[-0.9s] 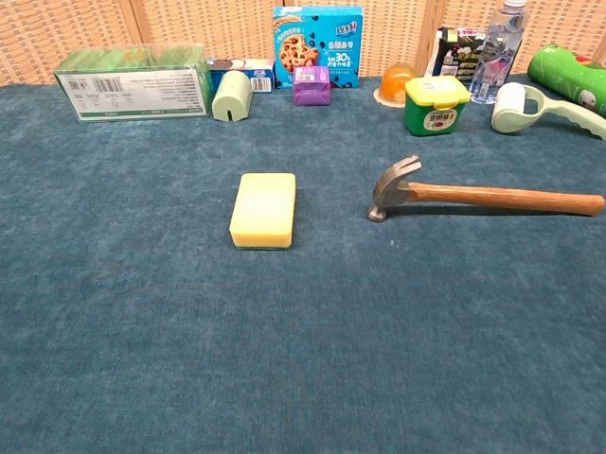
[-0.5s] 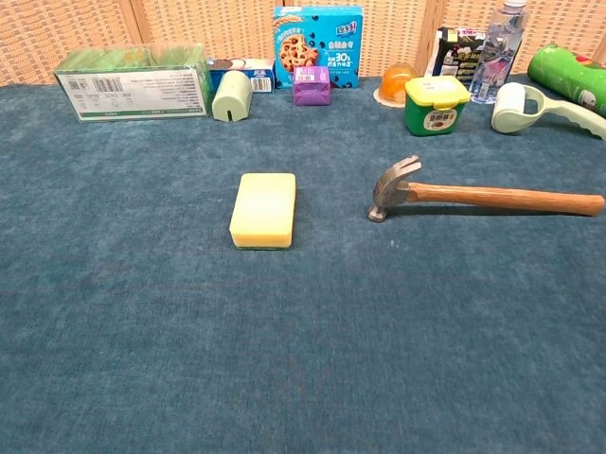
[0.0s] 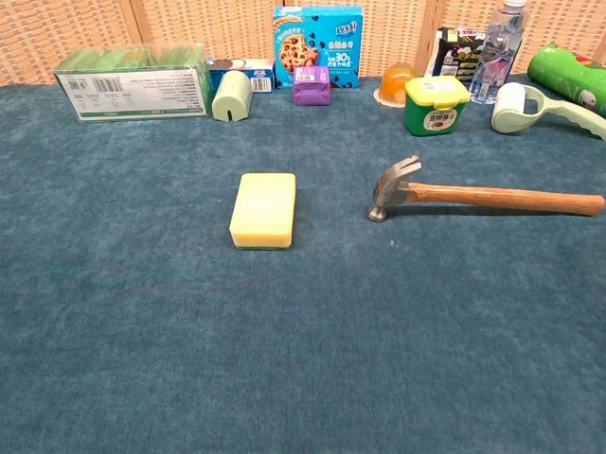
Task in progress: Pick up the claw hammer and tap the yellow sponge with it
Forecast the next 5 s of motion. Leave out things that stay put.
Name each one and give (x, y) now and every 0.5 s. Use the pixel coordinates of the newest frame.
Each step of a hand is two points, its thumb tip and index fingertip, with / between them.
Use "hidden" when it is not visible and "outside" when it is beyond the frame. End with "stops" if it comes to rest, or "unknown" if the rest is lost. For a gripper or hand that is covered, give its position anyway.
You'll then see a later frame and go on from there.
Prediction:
claw hammer with wooden handle: (473, 195) (473, 195) (473, 195) (473, 195) (471, 201) (435, 166) (399, 150) (376, 172) (375, 179) (377, 155) (376, 166)
five-fingered robot hand: outside (597, 139)/(580, 100) (496, 194)/(461, 137) (475, 214)/(451, 181) (446, 214)/(453, 192) (398, 176)/(414, 151) (356, 160)/(376, 133) (343, 187)/(356, 160) (344, 196)/(355, 167) (329, 169)/(348, 138) (338, 180)/(353, 151)

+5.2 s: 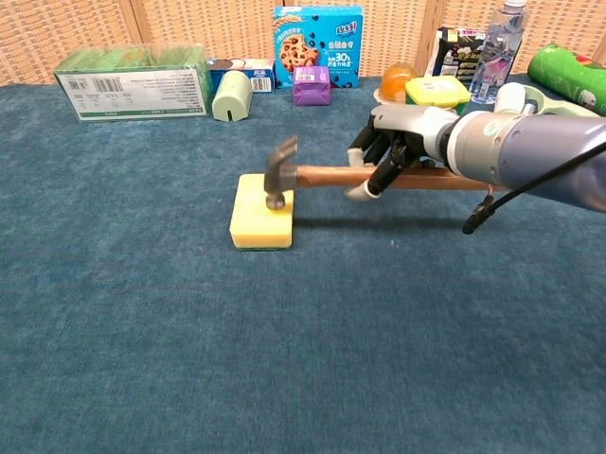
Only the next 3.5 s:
claw hammer with wooden handle: (375, 177) (379, 170) (440, 142) (472, 168) (495, 193) (498, 206) (497, 226) (497, 226)
five-fingered robot hand: (346, 194)/(357, 166) (360, 188)/(365, 162) (394, 159)/(405, 129) (439, 184)/(448, 159) (459, 206)/(463, 180) (462, 210)/(446, 179) (492, 176)/(479, 157) outside

